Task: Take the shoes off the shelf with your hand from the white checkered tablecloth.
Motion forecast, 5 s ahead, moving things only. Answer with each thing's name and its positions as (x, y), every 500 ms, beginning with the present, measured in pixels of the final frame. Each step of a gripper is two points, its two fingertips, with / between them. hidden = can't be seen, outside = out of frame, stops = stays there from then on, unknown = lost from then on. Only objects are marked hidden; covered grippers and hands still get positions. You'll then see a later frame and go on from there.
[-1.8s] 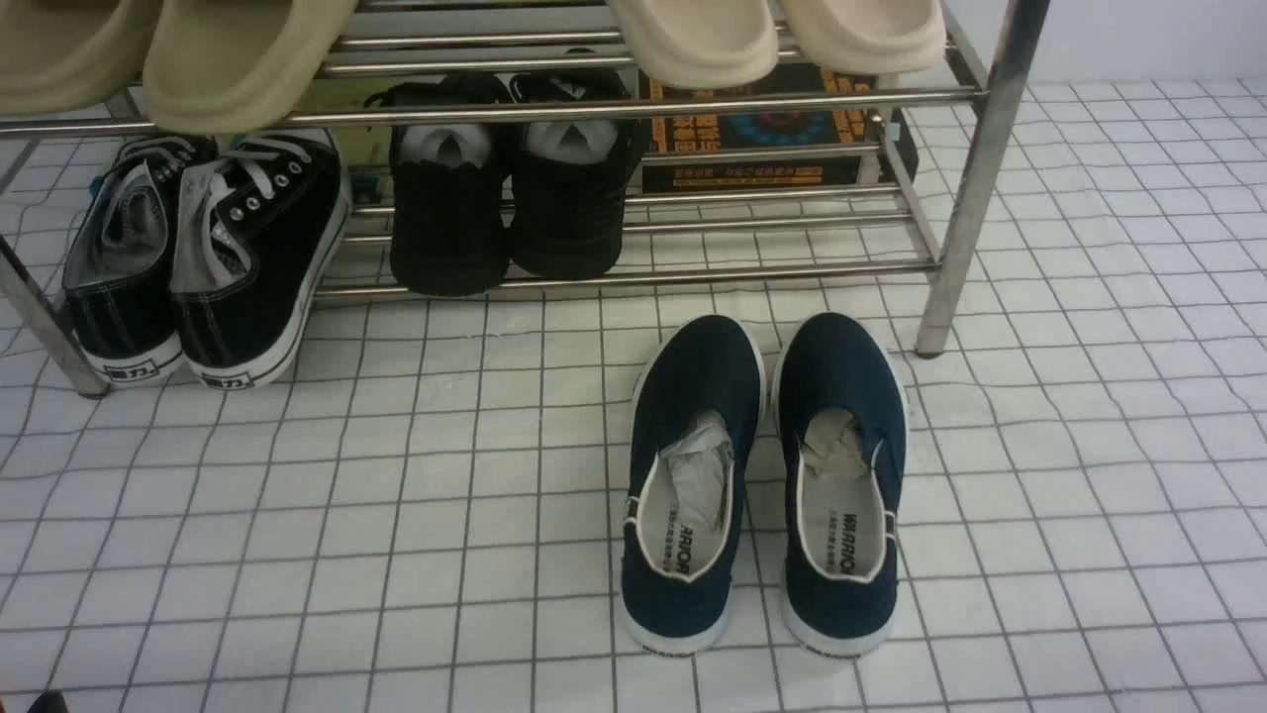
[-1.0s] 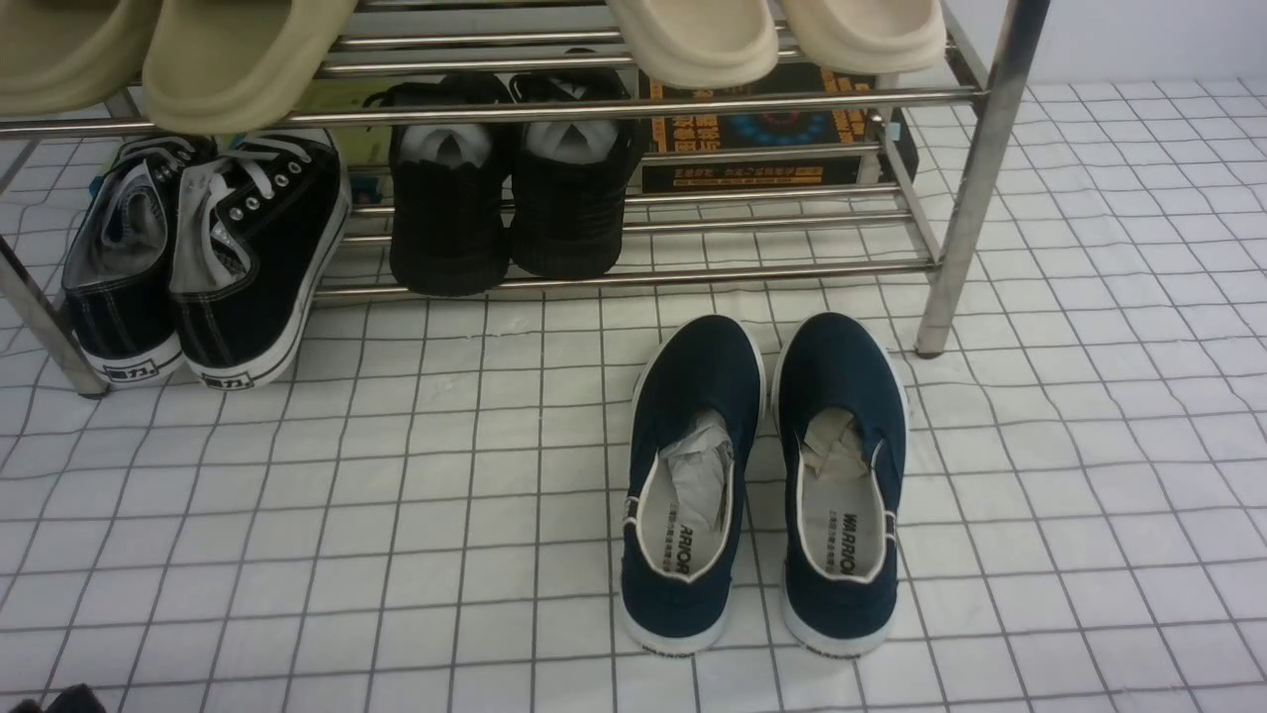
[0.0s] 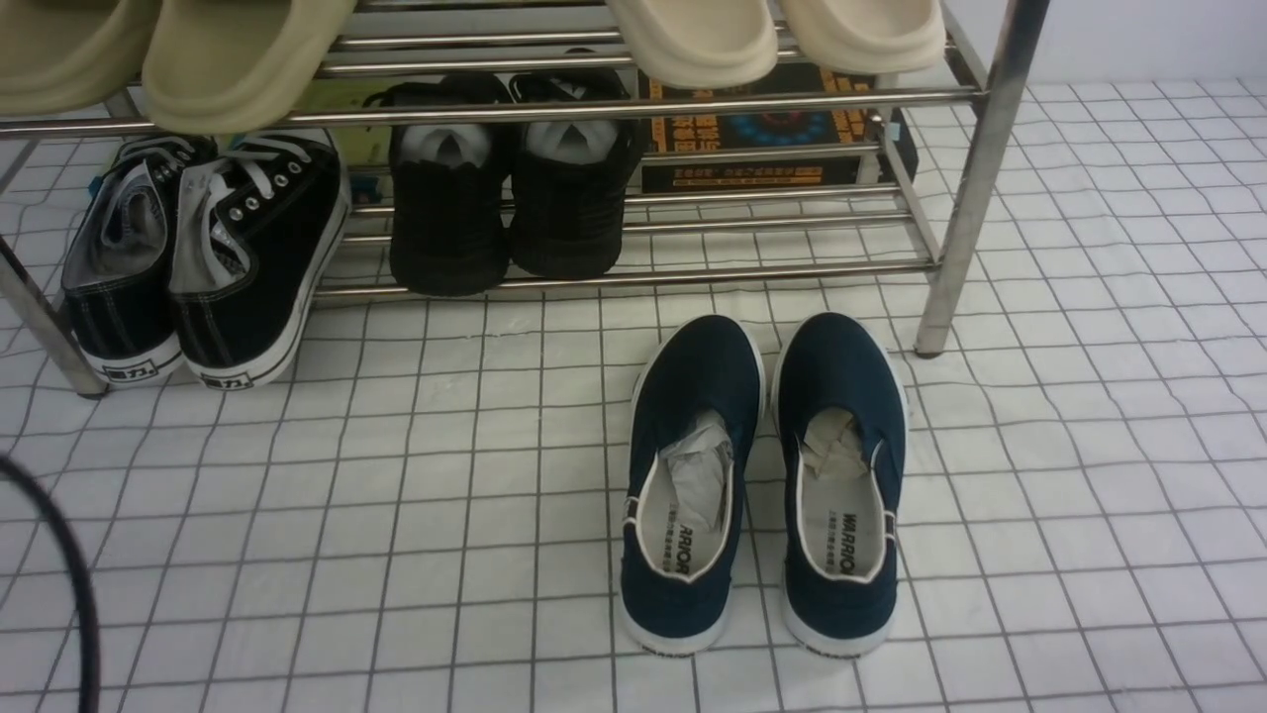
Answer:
black lace-up canvas sneaker (left foot): (135, 257) (135, 257) (135, 257) (135, 257) (102, 279) (52, 396) (59, 536) (73, 553) stops
robot's left gripper: outside outside (50, 268)/(66, 254) (51, 299)/(101, 259) (71, 331)/(74, 329) outside outside outside (111, 318)/(113, 317) (109, 259)/(187, 236) (163, 293)/(230, 270)

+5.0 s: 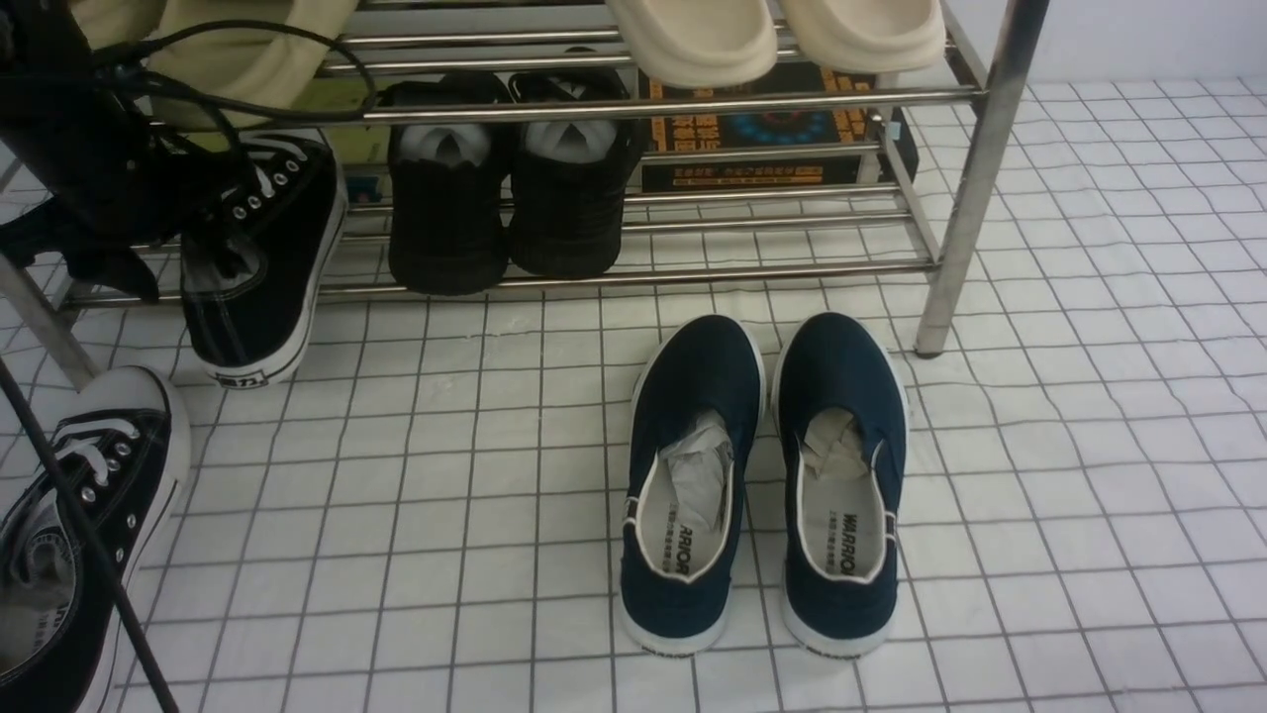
black lace-up canvas sneaker (right foot): (259, 254) (178, 282) (153, 371) (198, 513) (215, 544) stops
robot's left gripper: (163, 293)/(230, 270) (136, 298)/(138, 298) (66, 287)/(68, 286) (139, 574)/(141, 573) (172, 594)/(191, 586) (144, 476)/(214, 452) outside (53, 672)/(53, 672) (29, 698)/(34, 697) outside outside

